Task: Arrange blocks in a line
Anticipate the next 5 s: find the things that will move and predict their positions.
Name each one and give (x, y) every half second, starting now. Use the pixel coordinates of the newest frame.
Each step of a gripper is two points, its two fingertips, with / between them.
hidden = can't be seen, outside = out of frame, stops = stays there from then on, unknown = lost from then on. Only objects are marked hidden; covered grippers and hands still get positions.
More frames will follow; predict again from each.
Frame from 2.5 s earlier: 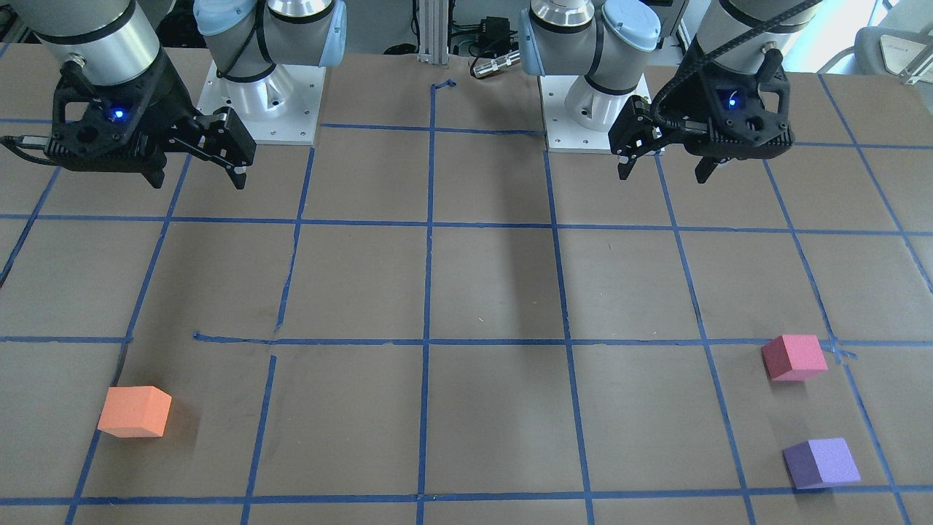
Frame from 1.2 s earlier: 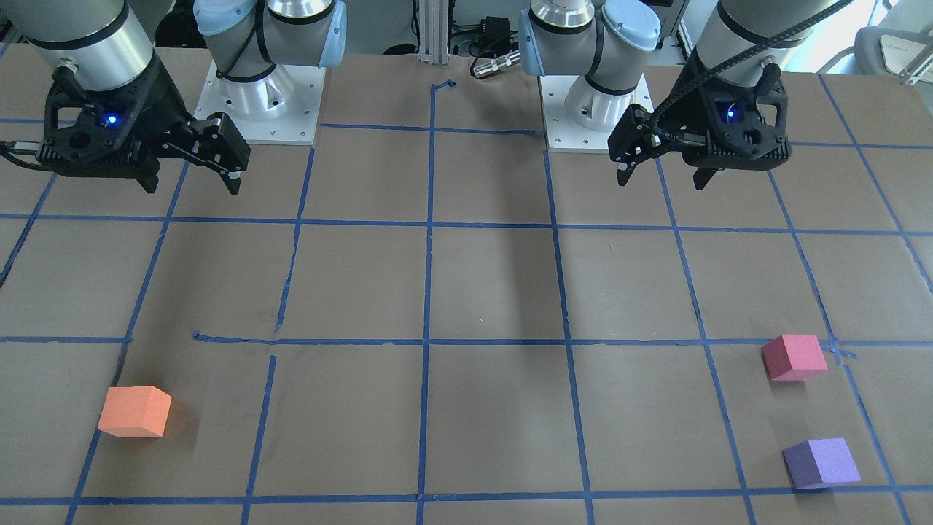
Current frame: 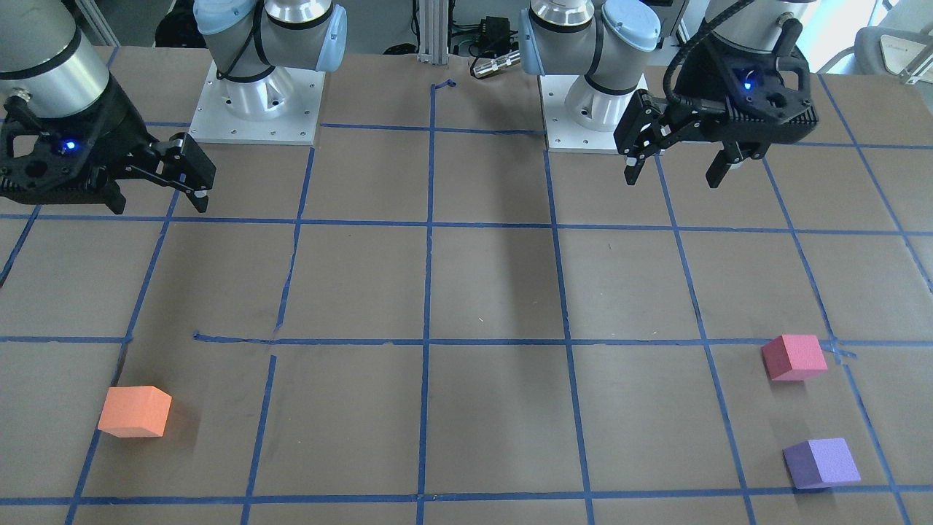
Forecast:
orange block: (136, 411) (136, 411) (136, 411) (136, 411) (136, 411) (136, 411) (136, 411) (136, 411) (198, 409) (307, 404) (401, 401)
robot's right gripper: (200, 207)/(123, 208) (151, 268)/(72, 276) (139, 344)/(62, 359) (142, 391)/(73, 404) (148, 409)/(83, 416) (152, 420)/(88, 426) (160, 418)/(98, 424) (156, 417)/(117, 421) (181, 418)/(142, 419) (315, 406)/(277, 402) (421, 401)/(383, 398)

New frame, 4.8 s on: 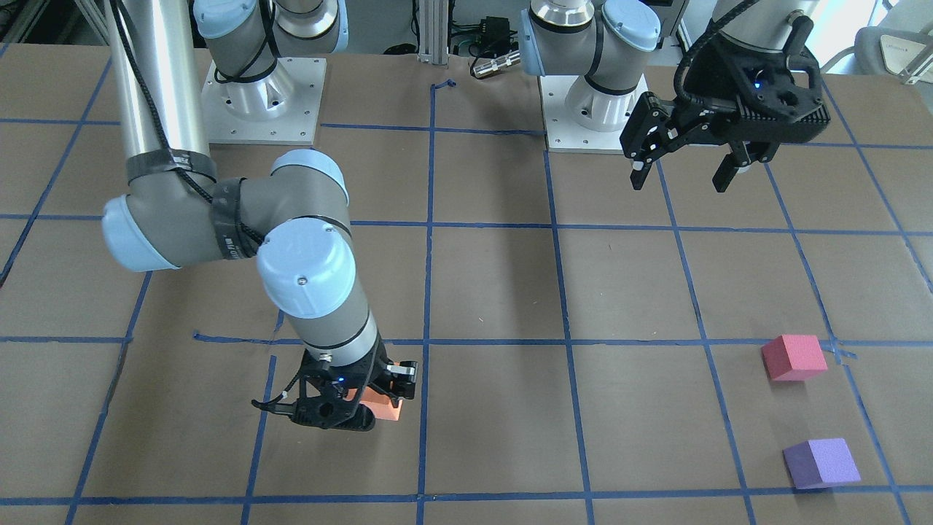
orange block: (378, 401) (441, 401) (454, 399) (461, 398) (465, 397) (465, 397) (465, 397) (465, 397) (465, 397) (475, 398) (529, 402)
robot's left gripper: (713, 188)/(638, 185) (712, 188)/(637, 185) (712, 187)/(637, 185) (713, 186)/(638, 183) (713, 186)/(638, 184) (714, 189)/(639, 187) (673, 225)/(603, 227) (542, 322)/(477, 321) (498, 373)/(439, 371) (491, 392)/(436, 391) (484, 400)/(447, 400)
robot's right gripper: (390, 400)/(352, 397) (458, 403)/(421, 402) (477, 402)/(442, 402) (489, 398)/(433, 399) (470, 387)/(409, 385) (377, 349)/(306, 347) (289, 274)/(213, 275) (276, 219)/(201, 221) (261, 212)/(184, 212) (272, 206)/(195, 208) (294, 196)/(221, 203)

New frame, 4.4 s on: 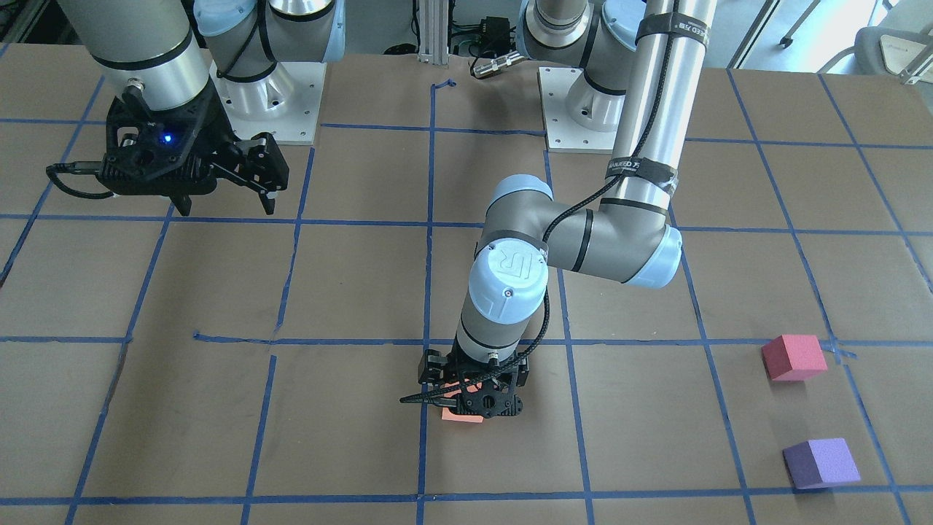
orange block: (465, 397) (519, 401) (573, 406) (660, 401) (775, 387) (853, 382) (849, 394) (845, 406) (839, 407) (832, 405) (823, 403)
robot's left gripper: (492, 390)/(436, 388) (483, 399)/(443, 398) (553, 411)/(515, 413) (689, 374)/(653, 382) (821, 350)/(789, 353) (869, 389)/(836, 390) (857, 407)/(826, 408) (853, 409)/(823, 409) (850, 405)/(822, 406) (840, 403)/(812, 404) (827, 398)/(800, 399)
robot's right gripper: (268, 208)/(191, 209) (294, 197)/(220, 203) (292, 185)/(219, 191) (287, 171)/(214, 174) (273, 171)/(198, 171) (271, 171)/(196, 170) stops

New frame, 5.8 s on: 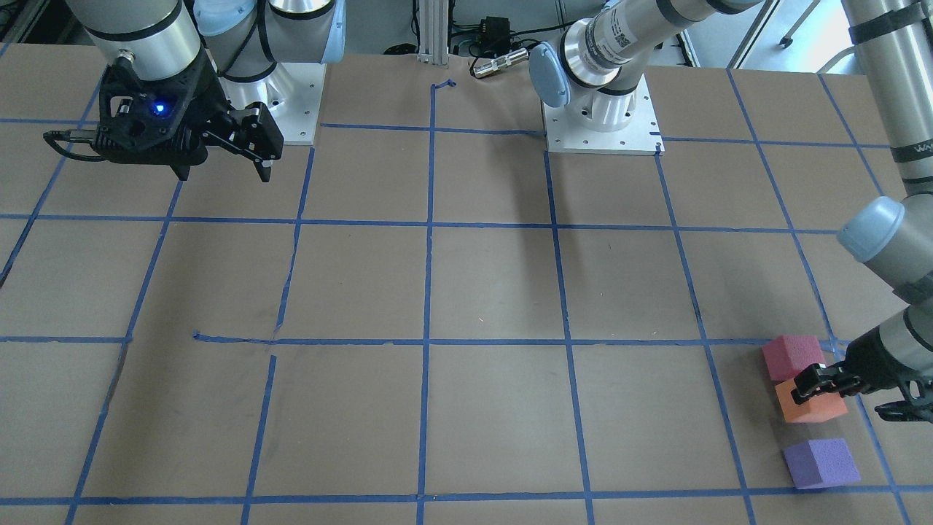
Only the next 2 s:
robot's left gripper: (821, 400)/(795, 400) (819, 403)/(792, 404) (815, 400)/(788, 401) (830, 395)/(788, 397) (856, 367)/(804, 369)

